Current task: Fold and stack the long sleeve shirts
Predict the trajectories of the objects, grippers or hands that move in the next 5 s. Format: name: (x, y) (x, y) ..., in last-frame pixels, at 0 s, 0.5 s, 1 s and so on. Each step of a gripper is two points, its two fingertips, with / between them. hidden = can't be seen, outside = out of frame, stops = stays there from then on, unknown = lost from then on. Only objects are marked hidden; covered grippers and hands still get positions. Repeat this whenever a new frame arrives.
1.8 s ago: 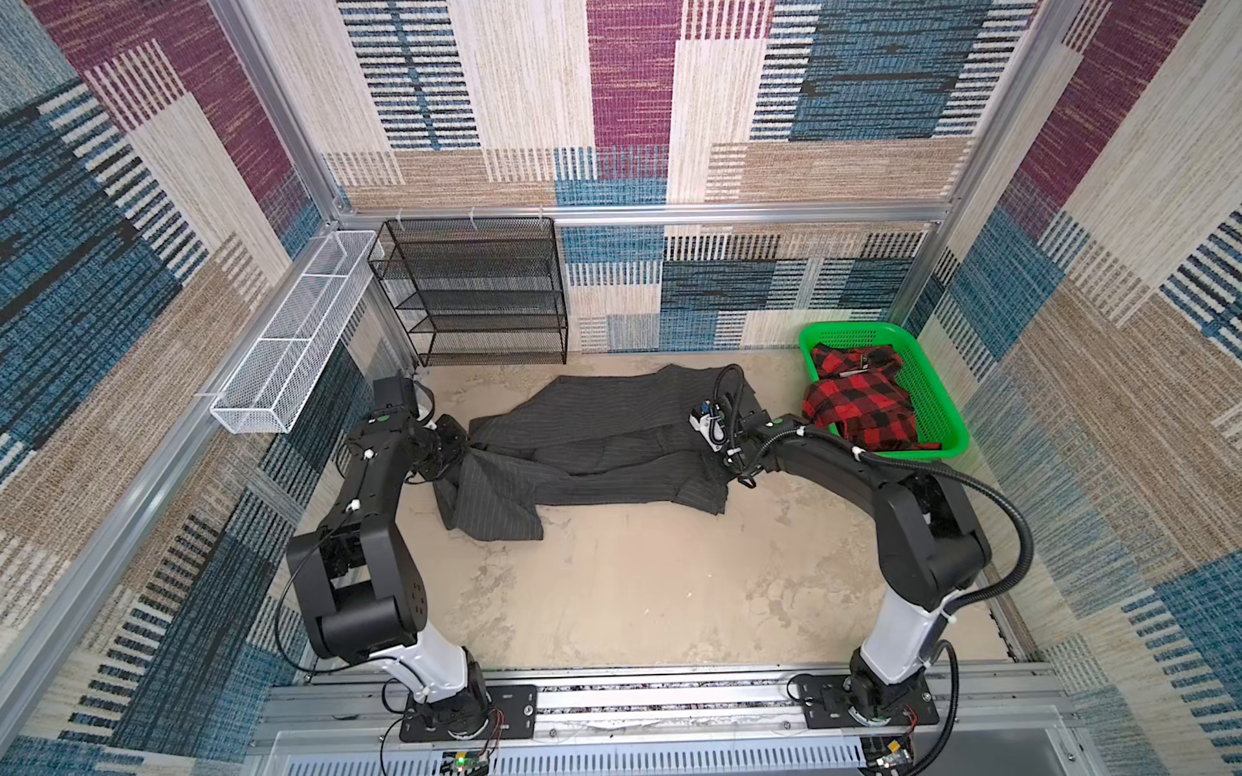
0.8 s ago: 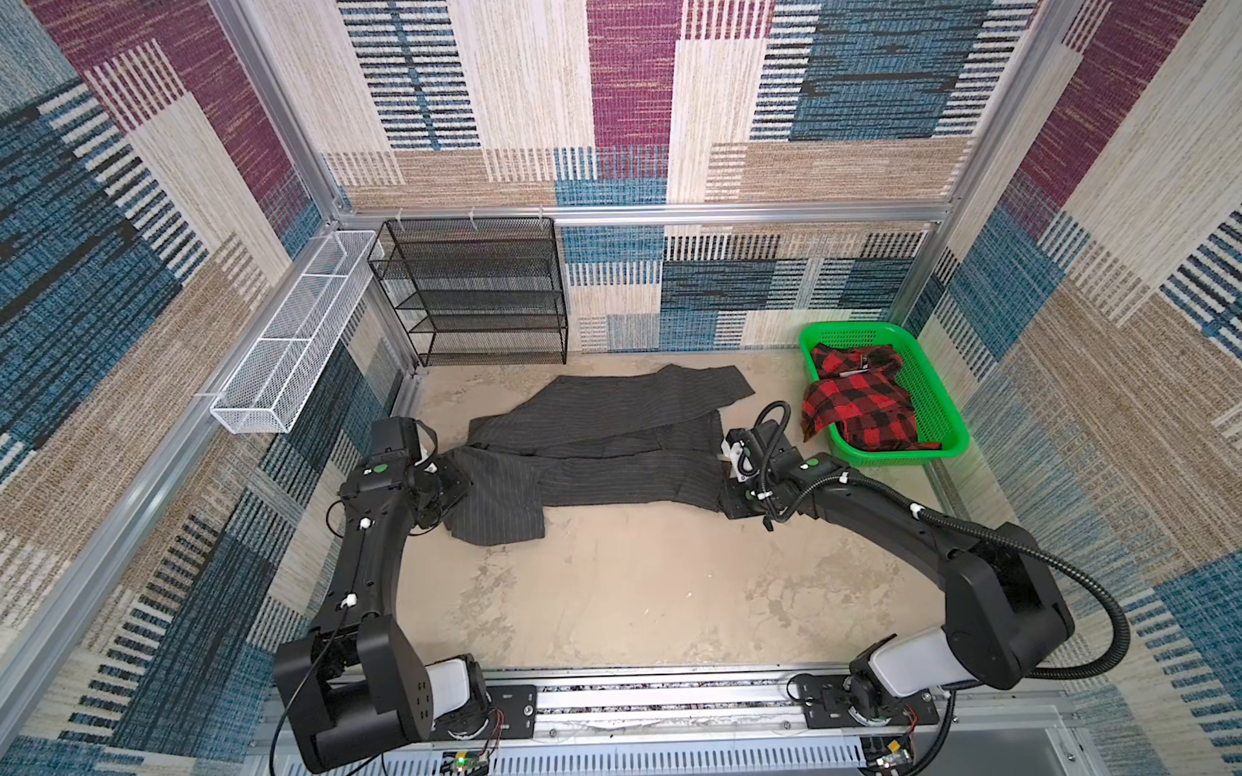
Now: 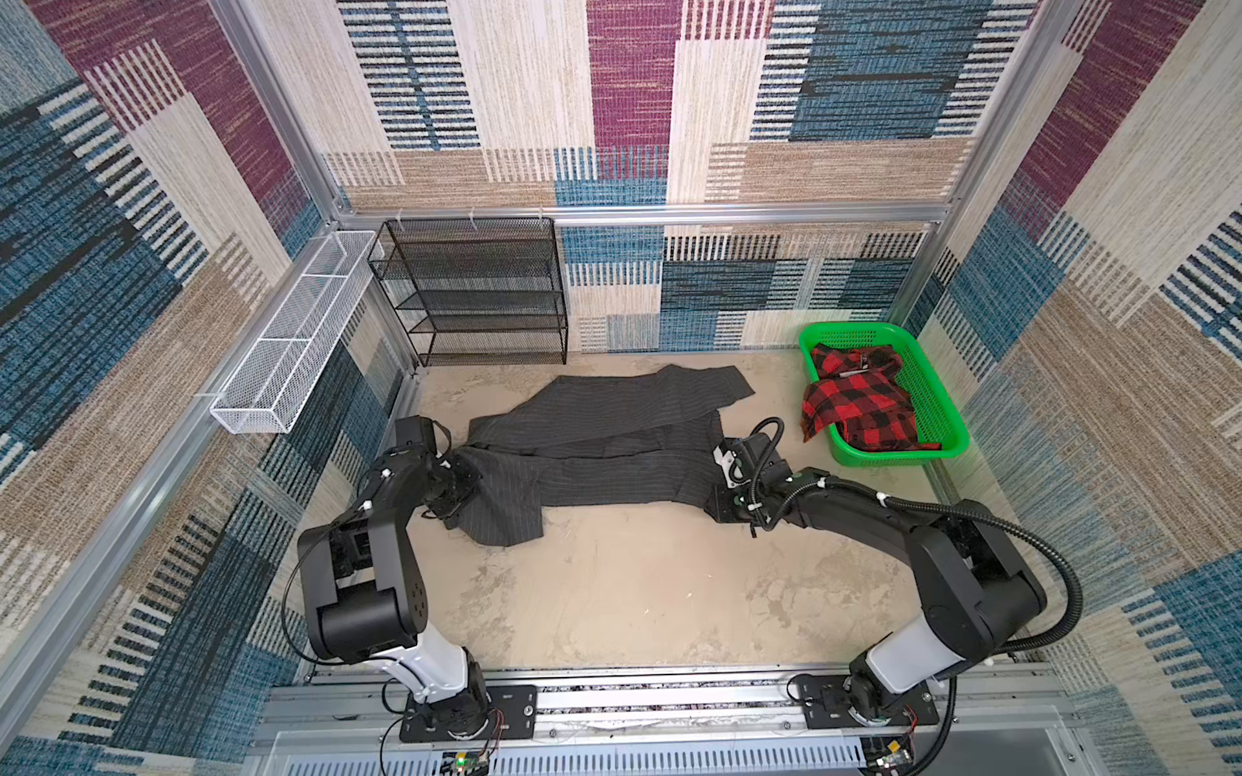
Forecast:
dark gray pinstriped shirt: (590, 450) (590, 450) (598, 450) (606, 451) (609, 452) (609, 452) (609, 452) (622, 446) (631, 441) stops
robot's left gripper: (478, 492)/(478, 492) (478, 489)/(478, 488) (475, 481)/(476, 481) (474, 480)/(474, 479) (476, 499)/(487, 488) (481, 558)/(500, 543) (501, 538)/(502, 537) (510, 502)/(510, 501) (521, 468)/(522, 468) (522, 474)/(523, 474) (517, 487)/(525, 481)
robot's right gripper: (705, 509)/(715, 509) (707, 510)/(716, 510) (725, 505)/(726, 505) (751, 503)/(758, 502) (695, 493)/(714, 488) (650, 508)/(668, 503) (650, 506)/(664, 502) (638, 500)/(651, 496) (609, 499)/(627, 491) (560, 513)/(575, 504) (558, 498)/(559, 498)

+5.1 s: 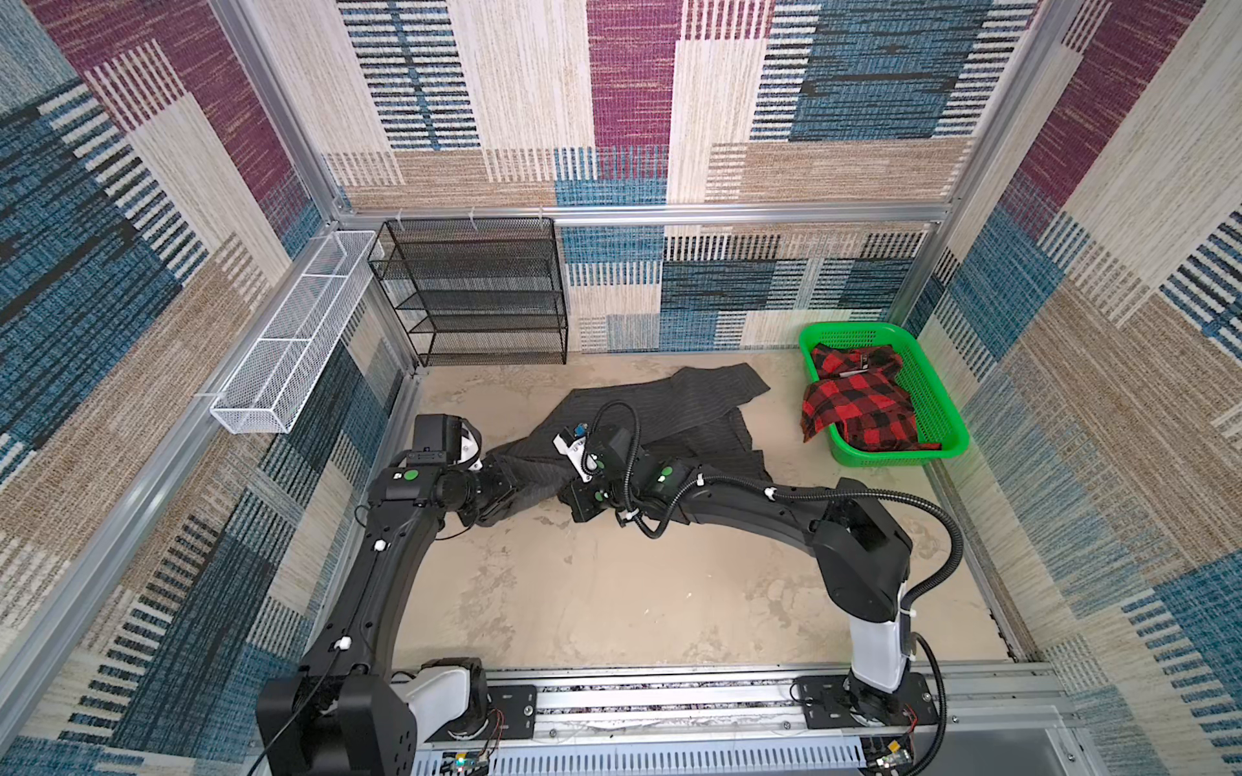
dark gray pinstriped shirt: (635, 440) (633, 443) (633, 444) (633, 445) (632, 448) (629, 455) stops
robot's left gripper: (510, 496)/(526, 482) (483, 552)/(499, 527) (488, 540)/(497, 515) (494, 536)/(496, 524) (472, 529)/(472, 527) (440, 523)/(441, 522) (434, 523)/(435, 522) (433, 528)/(434, 526) (420, 541)/(435, 518) (446, 548)/(455, 532) (470, 555)/(475, 545)
robot's right gripper: (559, 497)/(560, 497) (561, 496)/(561, 496) (562, 499)/(563, 499) (561, 498)/(561, 498) (562, 497)/(563, 497) (589, 514)/(589, 514) (642, 434)/(643, 434) (644, 423)/(666, 419) (666, 553)/(693, 546) (671, 551)/(672, 551) (680, 400)/(681, 400)

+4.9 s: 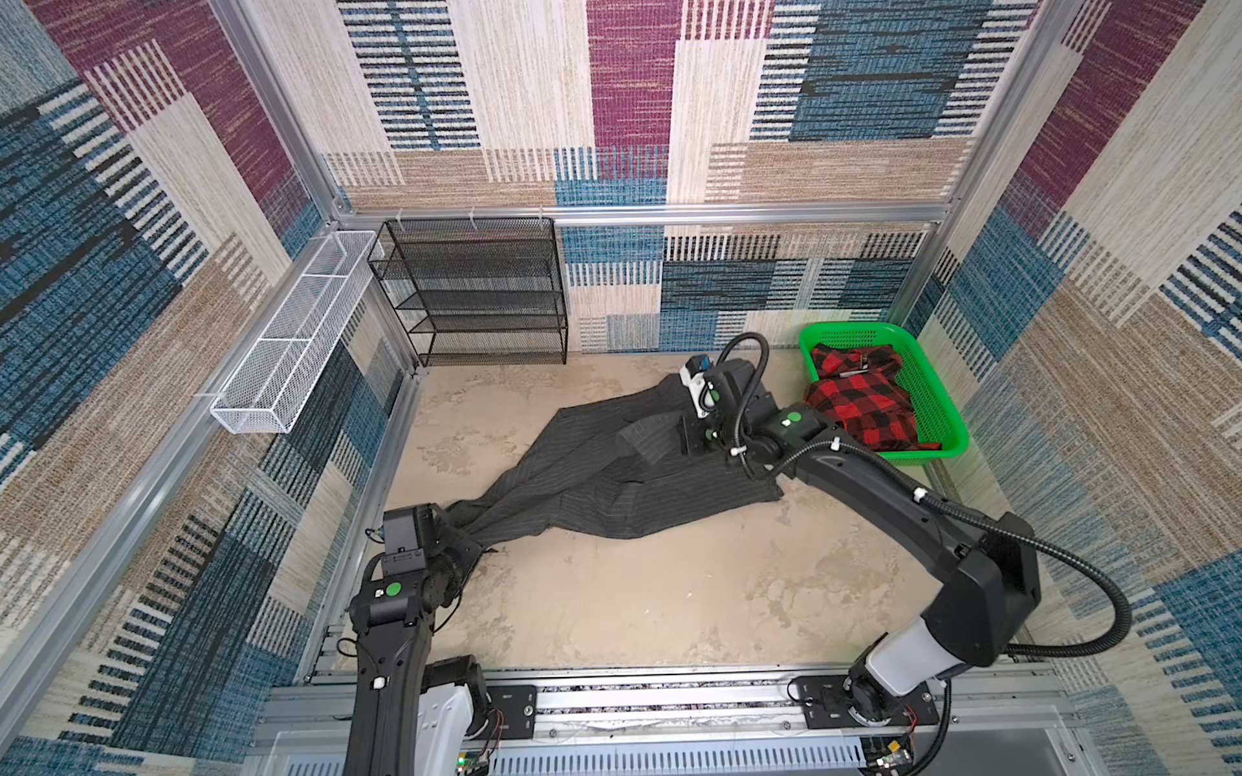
dark gray pinstriped shirt: (625, 464) (627, 460) (628, 463) (629, 464) (637, 466) (646, 468) stops
robot's left gripper: (469, 556)/(475, 546) (476, 557)/(482, 546) (481, 553)/(488, 541) (505, 529)/(511, 522) (507, 552)/(510, 548) (497, 528)/(502, 523) (492, 509)/(499, 501) (498, 519)/(504, 512) (494, 473)/(505, 462) stops
robot's right gripper: (678, 429)/(679, 429) (674, 340)/(677, 339) (717, 446)/(740, 441) (718, 478)/(736, 475) (749, 473)/(765, 474) (770, 498)/(787, 501) (768, 471)/(788, 473) (776, 483)/(794, 485) (717, 420)/(735, 423) (692, 414)/(701, 416) (690, 400)/(702, 400)

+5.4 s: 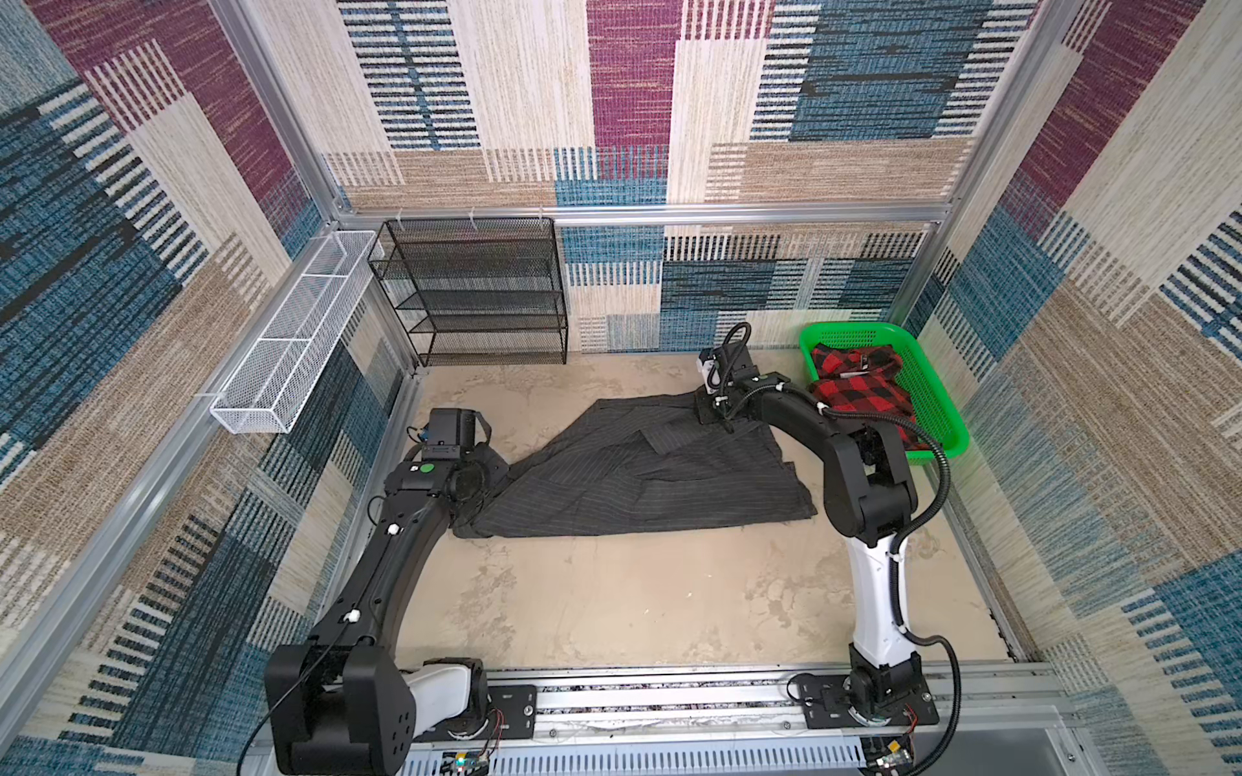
robot's left gripper: (488, 481)/(497, 471) (488, 486)/(497, 476) (486, 485)/(495, 476) (486, 488)/(494, 479) (498, 491)/(506, 481) (501, 489)/(508, 481) (500, 489)/(507, 481) (501, 491)/(507, 482) (503, 495)/(510, 487) (504, 499)/(515, 486) (530, 509)/(543, 487)
robot's right gripper: (696, 411)/(708, 409) (701, 421)/(718, 417) (696, 422)/(697, 422) (652, 524)/(660, 514) (688, 481)/(705, 478) (699, 500)/(716, 502) (689, 493)/(704, 495) (704, 462)/(704, 462) (780, 438)/(782, 438) (827, 445)/(829, 445) (814, 446)/(815, 446)

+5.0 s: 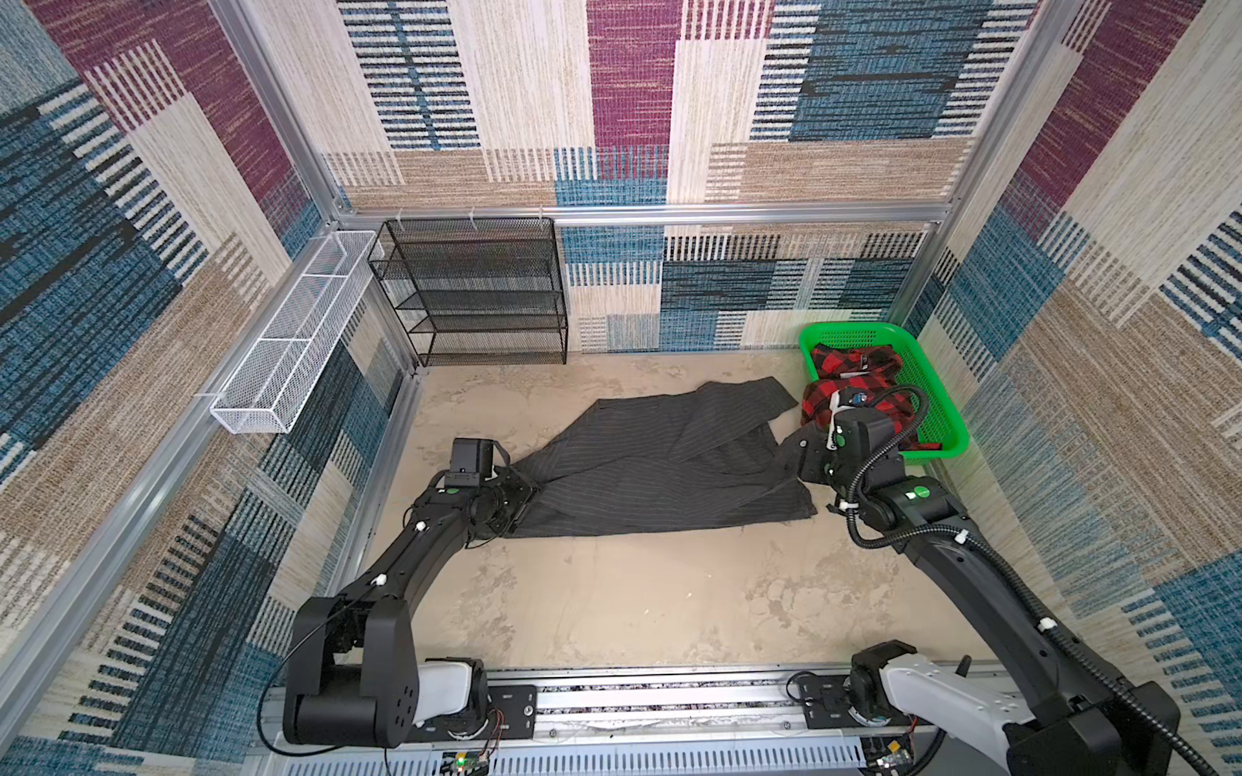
robot's left gripper: (530, 509)/(543, 487) (534, 489)/(535, 488) (503, 508)/(503, 507) (496, 506)/(496, 505) (501, 503)/(501, 502) (503, 507)/(503, 506) (504, 503)/(505, 502) (503, 500)/(504, 490) (476, 515)/(480, 496) (529, 495)/(531, 491) (509, 528)/(511, 524)
robot's right gripper: (814, 446)/(815, 446) (807, 451)/(808, 451) (786, 452)/(786, 452) (772, 430)/(773, 430) (747, 356)/(748, 356) (758, 477)/(758, 477) (790, 483)/(794, 483) (789, 457)/(810, 461) (729, 443)/(741, 445) (722, 479)/(732, 481) (746, 503)/(759, 507)

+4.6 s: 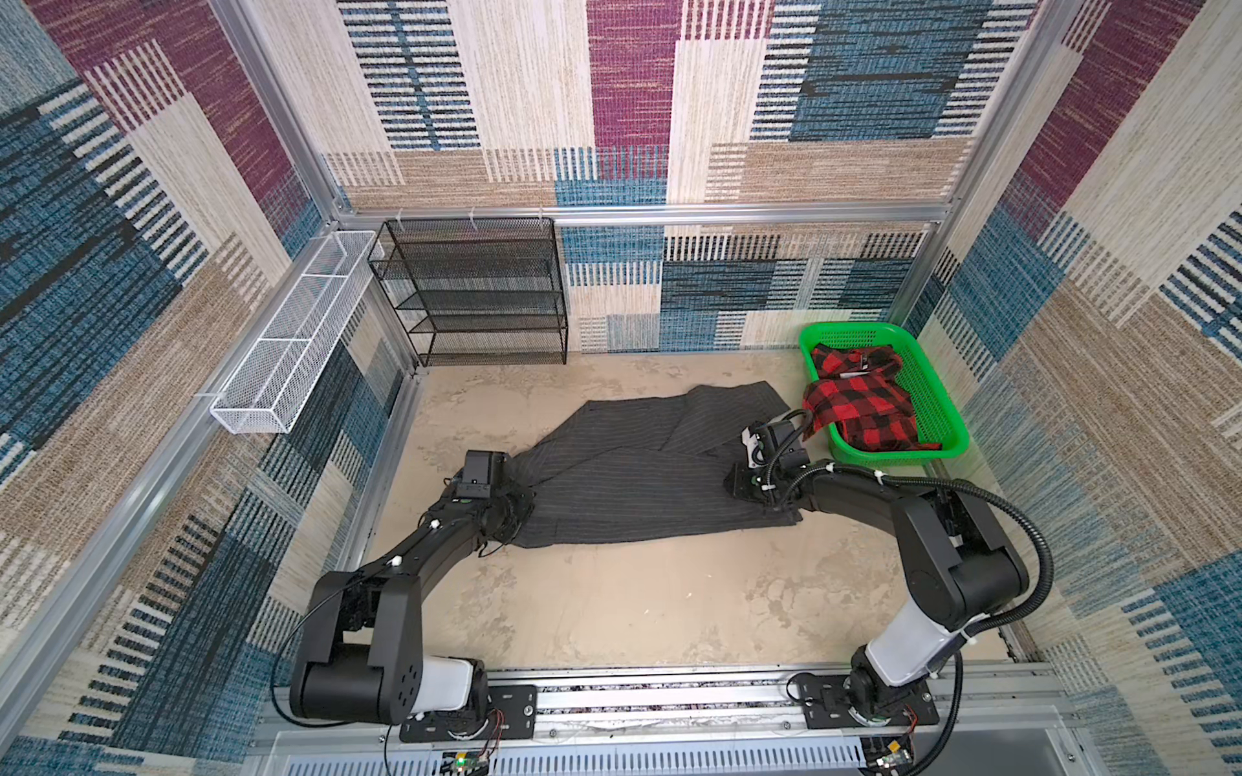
robot's left gripper: (530, 508)/(532, 505) (502, 527)/(505, 522) (505, 488)/(510, 480) (500, 491)/(507, 481) (496, 501)/(504, 489) (516, 493)/(525, 479) (521, 488)/(530, 475) (523, 486)/(531, 473) (545, 469)/(555, 454) (598, 437)/(610, 415) (632, 418)/(640, 401)
robot's right gripper: (724, 484)/(735, 486) (753, 503)/(766, 507) (758, 418)/(778, 426) (762, 408)/(783, 417) (768, 409)/(773, 411) (747, 365)/(761, 368) (749, 400)/(777, 405) (765, 407)/(768, 407) (742, 380)/(743, 380) (648, 422)/(649, 422) (634, 425)/(635, 425)

